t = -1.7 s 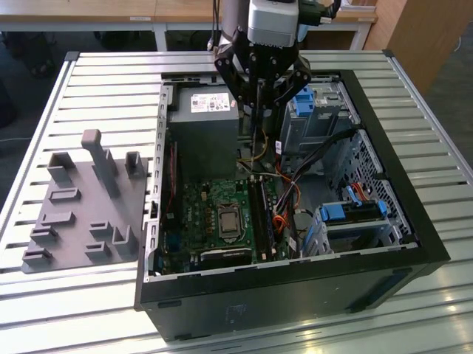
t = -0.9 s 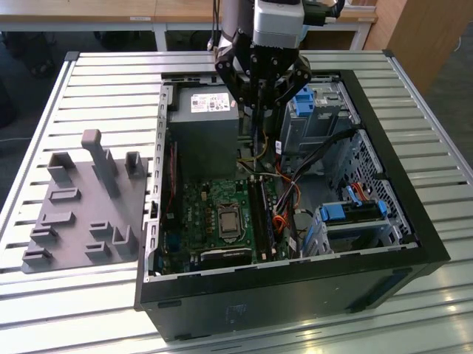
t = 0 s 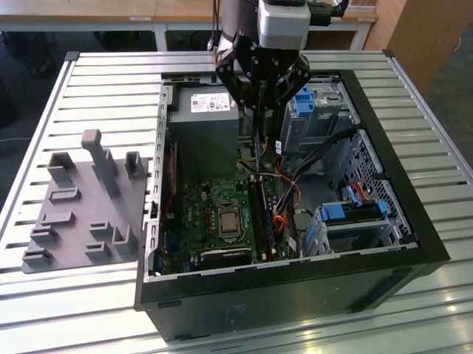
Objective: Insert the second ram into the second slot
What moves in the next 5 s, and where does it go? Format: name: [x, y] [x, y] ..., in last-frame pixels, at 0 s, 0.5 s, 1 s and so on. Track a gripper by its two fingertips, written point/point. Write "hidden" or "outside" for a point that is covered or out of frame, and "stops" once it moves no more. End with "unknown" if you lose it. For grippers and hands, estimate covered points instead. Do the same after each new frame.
blue RAM stick: [257, 137] [257, 138] [257, 139] [257, 141] [257, 144] [257, 146] [258, 148] [259, 151] [260, 154] [261, 157] [262, 159]
black robot gripper: [254, 134]/[259, 134] [255, 135]/[260, 135] [255, 136]/[260, 136] [255, 138]/[260, 138] [255, 141]/[260, 141] [254, 143]/[260, 143] [255, 146]/[260, 146] [256, 148]/[261, 148] [257, 151]/[262, 151] [258, 154]/[264, 154] [259, 156]/[264, 156]

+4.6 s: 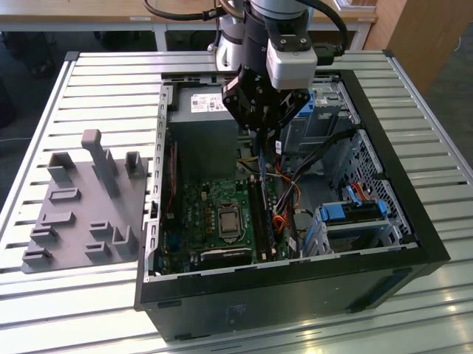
blue RAM stick: [262, 157] [262, 159] [262, 161] [262, 163] [262, 164] [262, 166] [262, 168] [262, 169] stops
black robot gripper: [259, 154]/[264, 154] [259, 156]/[264, 156] [259, 158]/[264, 158] [259, 160]/[264, 160] [259, 162]/[264, 162] [259, 163]/[264, 163] [259, 164]/[264, 164] [259, 165]/[264, 165] stops

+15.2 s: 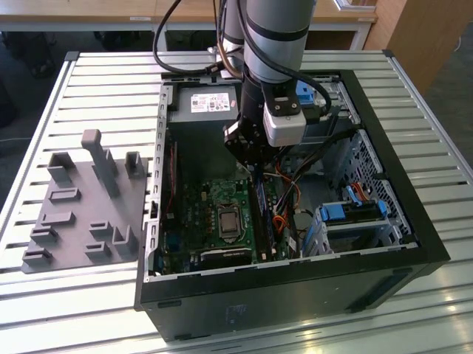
blue RAM stick: [259, 188] [259, 189] [259, 191] [259, 192] [259, 193] [259, 194] [259, 195] stops
black robot gripper: [256, 184]/[261, 184] [256, 186]/[261, 186] [256, 187]/[261, 187] [256, 188]/[261, 188] [256, 189]/[261, 189] [256, 190]/[261, 190] [256, 191]/[260, 191] stops

